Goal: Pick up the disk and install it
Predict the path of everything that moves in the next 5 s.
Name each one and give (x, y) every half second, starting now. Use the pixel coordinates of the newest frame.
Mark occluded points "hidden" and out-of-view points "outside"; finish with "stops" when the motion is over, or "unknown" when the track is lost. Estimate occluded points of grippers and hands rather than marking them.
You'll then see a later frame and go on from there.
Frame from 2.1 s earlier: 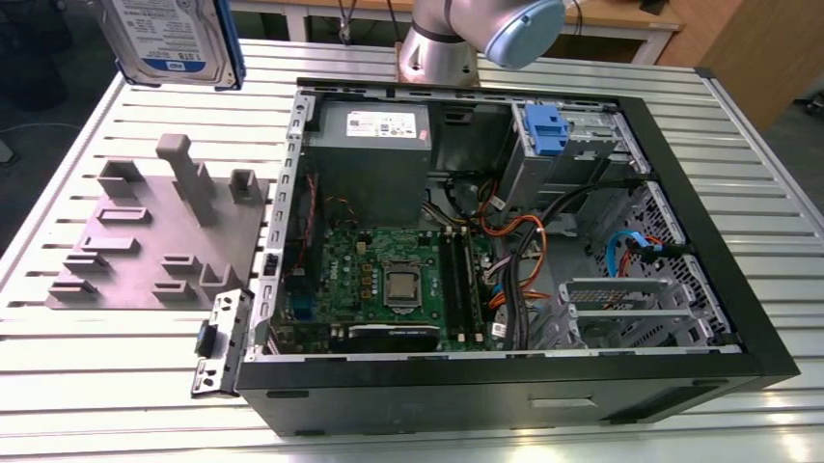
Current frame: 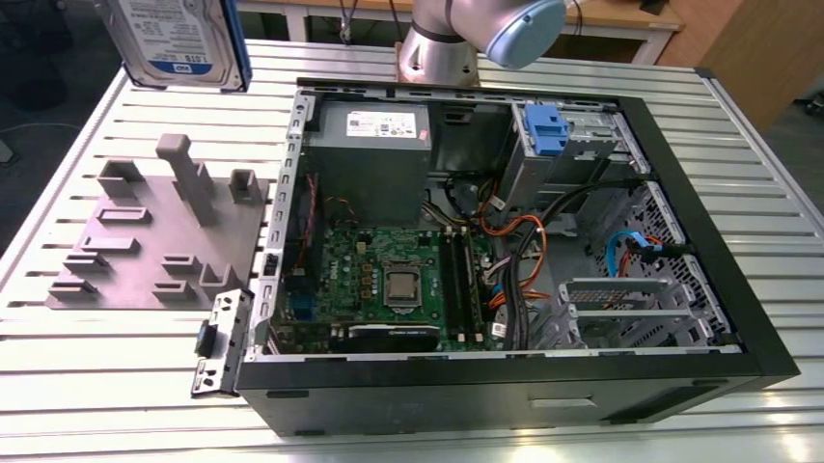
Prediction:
hard drive in blue caddy: (174, 28) (176, 29) (177, 29) (180, 30) (182, 30) (185, 30) (189, 30) (193, 30) (198, 30) stops

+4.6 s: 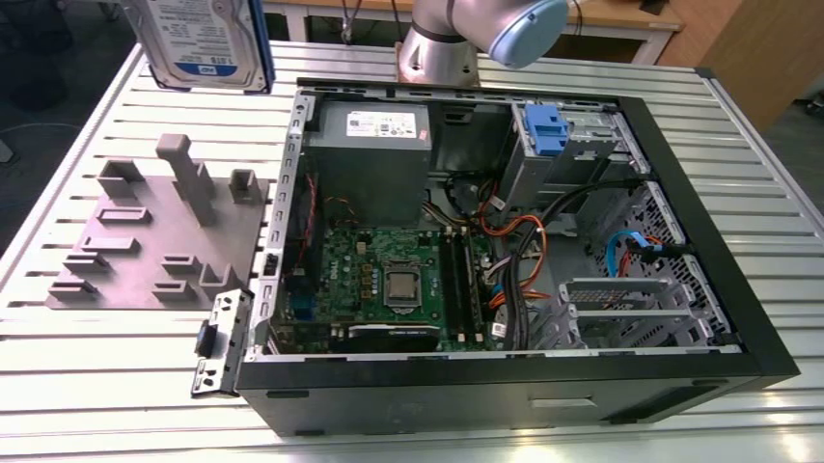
hard drive in blue caddy: (201, 30) (202, 30) (204, 30) (207, 30) (210, 30) (212, 30) (214, 30) (216, 30) stops

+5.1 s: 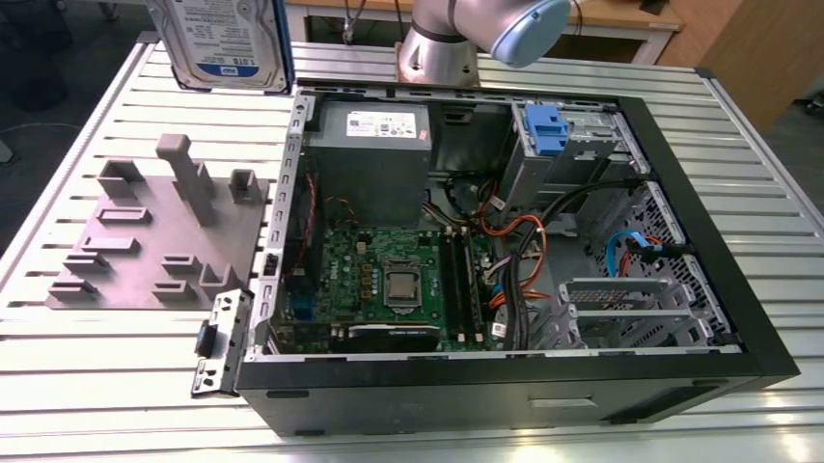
hard drive in blue caddy: (223, 30) (225, 30) (228, 30) (230, 30) (231, 30) (233, 30) (234, 30) stops

